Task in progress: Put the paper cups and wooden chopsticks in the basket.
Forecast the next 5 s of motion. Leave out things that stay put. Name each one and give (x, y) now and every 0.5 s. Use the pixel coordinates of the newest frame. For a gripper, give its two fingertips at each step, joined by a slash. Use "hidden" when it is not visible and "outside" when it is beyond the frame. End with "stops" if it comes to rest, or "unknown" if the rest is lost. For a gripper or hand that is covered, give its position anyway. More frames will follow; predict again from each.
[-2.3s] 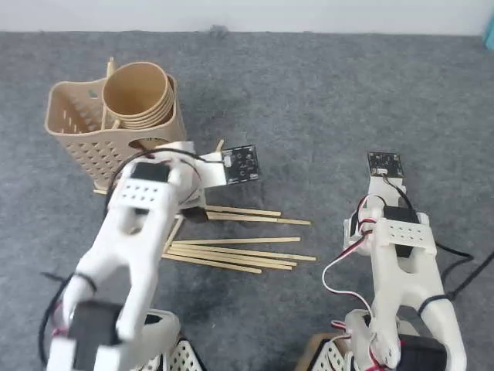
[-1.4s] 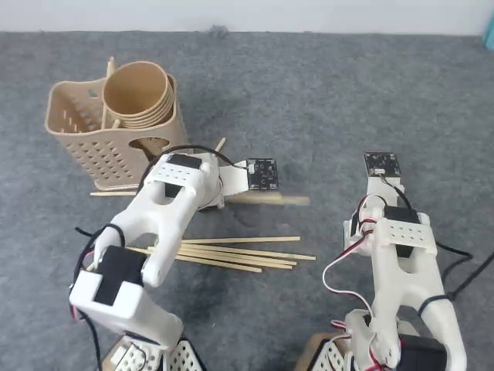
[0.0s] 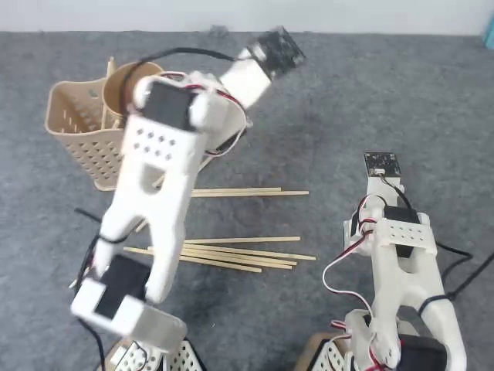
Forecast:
wooden chopstick: (201, 160) (214, 186) (220, 196) stops
left gripper: (207, 151)/(212, 156) (93, 90)/(99, 90) (32, 57)/(39, 56) (46, 70)/(52, 67) (52, 116)/(77, 110) (73, 156)/(99, 158) (94, 196)/(120, 206) (114, 237)/(142, 254) (104, 246)/(131, 264) (103, 247)/(130, 267) (90, 241)/(114, 255)

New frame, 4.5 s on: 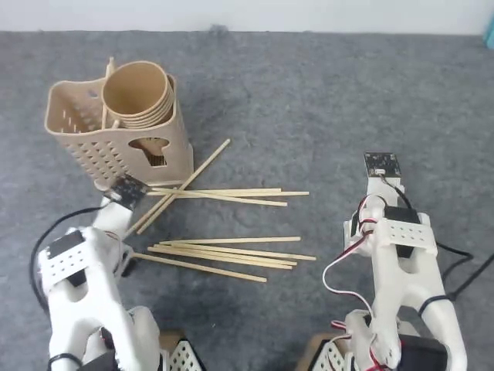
wooden chopstick: (129, 231) (129, 231) (118, 236) (117, 236) (94, 202) (29, 128) (48, 64) (72, 91) (104, 117) stops
left gripper: (103, 247)/(130, 267) (90, 241)/(114, 255) (99, 247)/(111, 255) (103, 251)/(110, 254) (78, 219)/(85, 221) (20, 116)/(28, 113) (36, 46)/(43, 41) (24, 78)/(49, 61) (44, 121)/(89, 98) (153, 172)/(189, 181) (192, 176)/(225, 202)

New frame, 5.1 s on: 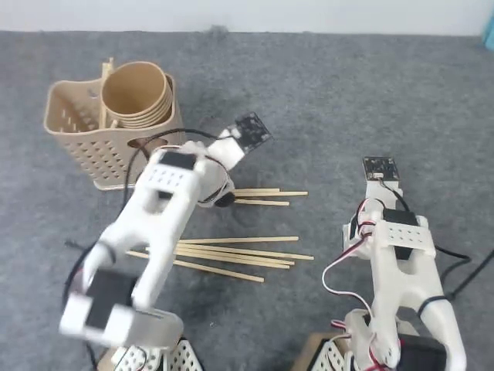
wooden chopstick: (222, 199) (224, 196) (229, 190) (204, 173) (136, 138) (68, 104) (89, 112) (102, 116) stops
left gripper: (197, 175)/(228, 202) (216, 180)/(235, 202) (233, 182)/(239, 192) (198, 156)/(203, 163) (107, 95)/(113, 98) (17, 34)/(23, 32) (17, 52)/(36, 44) (51, 79)/(82, 70) (137, 119)/(177, 120) (173, 134)/(210, 142) (197, 143)/(228, 157)

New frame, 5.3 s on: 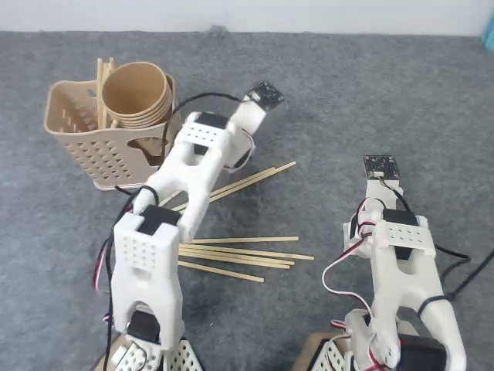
wooden chopstick: (183, 188) (183, 188) (185, 185) (186, 185) (187, 180) hidden hidden (71, 77) (54, 83) (64, 96) (85, 110)
left gripper: (211, 148)/(239, 165) (213, 150)/(242, 166) (218, 144)/(234, 153) (222, 145)/(232, 151) (221, 133)/(229, 139) (202, 122)/(209, 127) (171, 112)/(178, 115) (85, 49)/(92, 48) (6, 9)/(12, 6) (2, 31)/(13, 25) (8, 79)/(41, 56)

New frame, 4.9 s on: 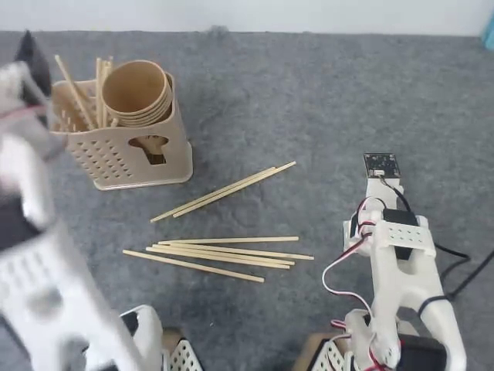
wooden chopstick: (235, 189) (235, 189) (235, 189) (235, 189) (235, 190) (230, 199) (228, 206) (228, 205) (230, 206) (235, 210) (241, 214)
wooden chopstick: (228, 240) (228, 240) (228, 240) (228, 240) (228, 240) (228, 240) (228, 240) (228, 240) (228, 243) (228, 248) (227, 254)
wooden chopstick: (242, 251) (242, 251) (242, 251) (242, 251) (242, 251) (242, 251) (242, 251) (242, 251) (241, 254) (239, 262) (237, 270)
left gripper: (0, 54)/(29, 31) (38, 161)/(84, 141) (65, 203)/(108, 187) (76, 219)/(117, 204) (75, 217)/(116, 202) stops
right gripper: (366, 216)/(375, 216) (360, 214)/(370, 213) (330, 201)/(344, 197) (282, 188)/(299, 177) (253, 187)/(270, 171) (250, 192)/(267, 175) (245, 201)/(261, 184) (235, 208)/(249, 195) (234, 210)/(242, 203) (241, 217)/(248, 212) (249, 224)/(255, 220)

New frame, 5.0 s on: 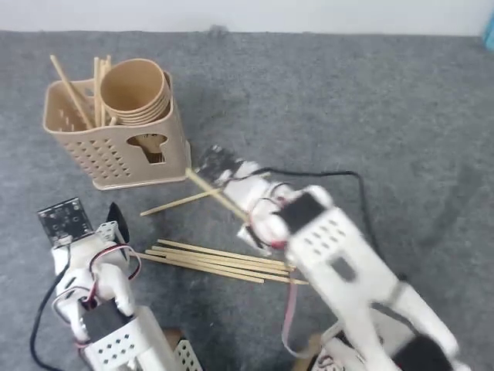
wooden chopstick: (241, 214) (230, 100) (113, 23) (54, 48) (73, 76) (100, 115) stops
right gripper: (249, 224)/(255, 220) (228, 105)/(235, 100) (103, 5)/(113, 0) (45, 35)/(54, 29) (76, 81)/(91, 71) (130, 110)/(154, 91) (202, 172)/(224, 155) (235, 190)/(253, 173) (239, 187)/(256, 171) (242, 184)/(259, 169) (238, 199)/(255, 182)

